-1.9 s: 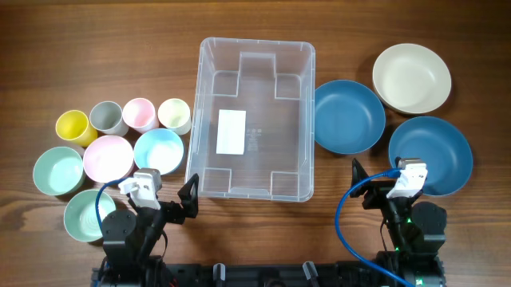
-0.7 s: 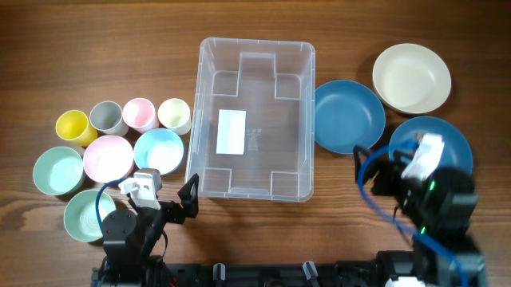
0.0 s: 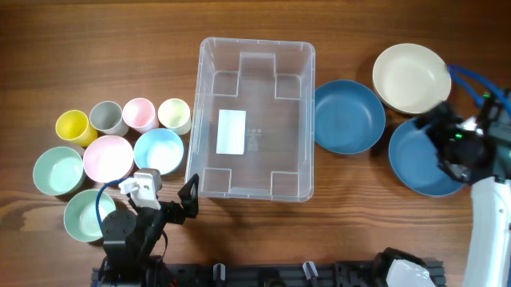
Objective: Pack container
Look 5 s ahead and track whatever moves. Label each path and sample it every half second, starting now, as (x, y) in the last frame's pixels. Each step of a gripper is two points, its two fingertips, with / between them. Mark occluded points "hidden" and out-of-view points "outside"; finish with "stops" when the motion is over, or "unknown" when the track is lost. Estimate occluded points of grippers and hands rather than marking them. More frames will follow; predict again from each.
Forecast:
dark blue plate: (430, 155) (430, 155) (426, 157) (421, 115) (331, 74) (256, 68) (246, 88) (247, 112) stops
cream plate: (412, 78) (412, 78) (412, 78) (412, 78) (412, 78) (412, 78) (412, 78) (412, 78) (412, 78) (412, 78) (429, 59)
dark blue plate: (348, 116) (348, 116) (348, 116) (348, 116) (348, 116) (348, 116) (348, 116) (348, 116) (348, 116) (348, 116) (346, 129)
robot's right gripper: (421, 121)/(445, 158) (438, 174)/(450, 211) (433, 198)/(433, 199) (438, 175)/(438, 175) (365, 87)/(365, 87) (294, 76)/(294, 76) (276, 70)/(284, 70) (346, 59)/(372, 68) (441, 85)/(465, 110) (419, 106)/(430, 119) (448, 100)/(449, 101)

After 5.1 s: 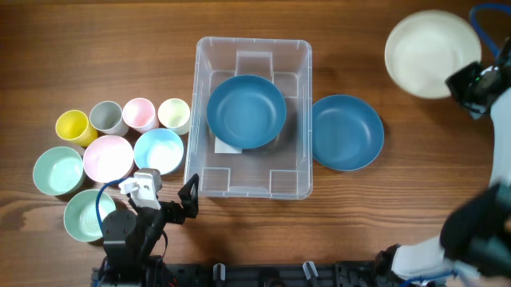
cream plate: (433, 54) (260, 73) (255, 87) (251, 101) (247, 112) stops
dark blue plate: (346, 132) (346, 132) (346, 132) (346, 132) (346, 133) (369, 120) (353, 96) (254, 93) (248, 111) stops
robot's right gripper: (453, 85)/(454, 85) (305, 85)/(305, 85) (271, 90)/(289, 92) (361, 89)/(390, 105) (373, 145)/(391, 160) (382, 154)/(383, 154) (401, 96)/(401, 96) (284, 101)/(284, 102) (317, 60)/(342, 68) (449, 63)/(470, 101) (446, 68)/(467, 106)

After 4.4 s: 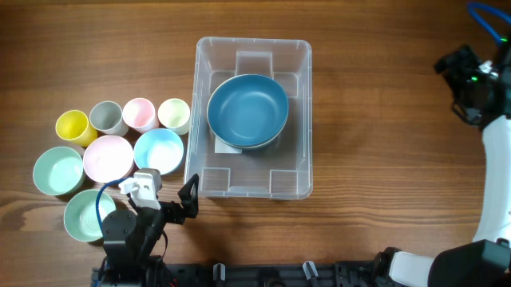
mint green bowl: (90, 215) (90, 215) (90, 215) (90, 215) (90, 215) (90, 215) (99, 213) (106, 205) (148, 144) (229, 135) (269, 158)
robot's left gripper: (159, 172)/(195, 176) (159, 168)/(196, 173) (121, 176)/(159, 160) (121, 135)/(162, 118) (82, 204)/(98, 160) (101, 245)/(101, 205) (109, 237)/(108, 227) (115, 235)/(115, 235) (92, 145)/(92, 145) (238, 144)/(238, 144) (254, 162)/(255, 162)

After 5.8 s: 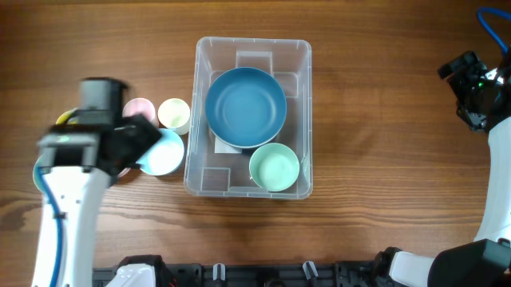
mint green bowl: (59, 171) (57, 171) (55, 172) (55, 160) (174, 143) (265, 158) (275, 165) stops
pink bowl: (109, 155) (109, 155) (109, 155) (109, 155) (109, 155) (109, 155) (109, 155) (108, 155) (108, 155) (109, 164) (141, 158)
robot's left gripper: (120, 164)/(152, 135) (53, 228)/(52, 188) (67, 204)/(67, 199) (55, 194)/(55, 194) (184, 132)/(184, 132) (249, 161)/(249, 161) (162, 137)/(199, 122) (97, 183)/(110, 158) (100, 182)/(103, 175) (104, 185)/(106, 181) (83, 190)/(83, 190)

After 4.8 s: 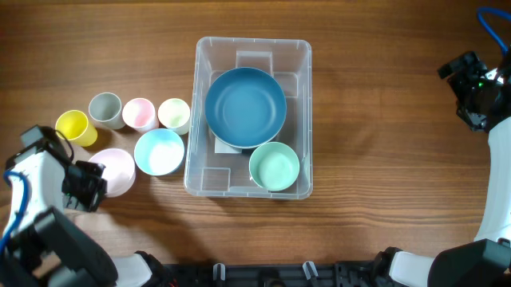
pink bowl: (110, 172) (188, 136) (263, 147) (275, 164) (275, 164) (279, 164) stops
light blue bowl: (159, 151) (159, 151) (159, 151) (159, 151) (159, 151) (159, 151) (159, 151) (159, 151) (159, 151) (159, 151) (145, 141)
robot's left gripper: (105, 197)/(105, 196) (112, 142)/(112, 142) (243, 150)/(243, 150) (180, 138)/(200, 130) (242, 142)/(242, 142) (255, 154)/(255, 154) (258, 145)/(258, 145) (247, 160)/(248, 160) (129, 163)/(150, 143) (145, 178)/(156, 166) (132, 164)/(132, 164)

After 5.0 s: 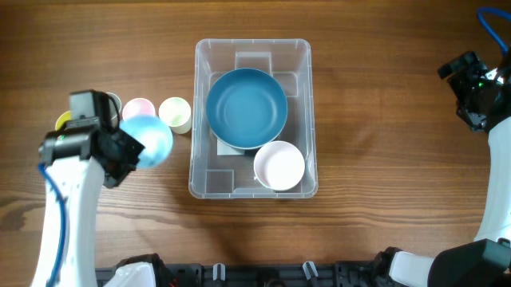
light blue bowl: (145, 141) (268, 147) (279, 165) stops
yellow cup: (76, 128) (76, 128) (76, 128) (76, 128) (73, 131) (97, 121) (235, 158) (235, 166) stops
grey cup: (108, 111) (108, 111) (108, 111) (108, 111) (108, 111) (108, 111) (108, 111) (108, 111) (108, 111) (108, 119) (107, 123)
robot's left gripper: (132, 164)/(132, 164) (246, 150)/(246, 150) (209, 129)/(242, 123) (45, 156)/(58, 126) (71, 145)/(71, 145) (103, 120)/(103, 120) (220, 161)/(220, 161) (207, 163)/(228, 160) (81, 123)/(104, 96) (107, 134)/(109, 131) (78, 129)/(86, 120)

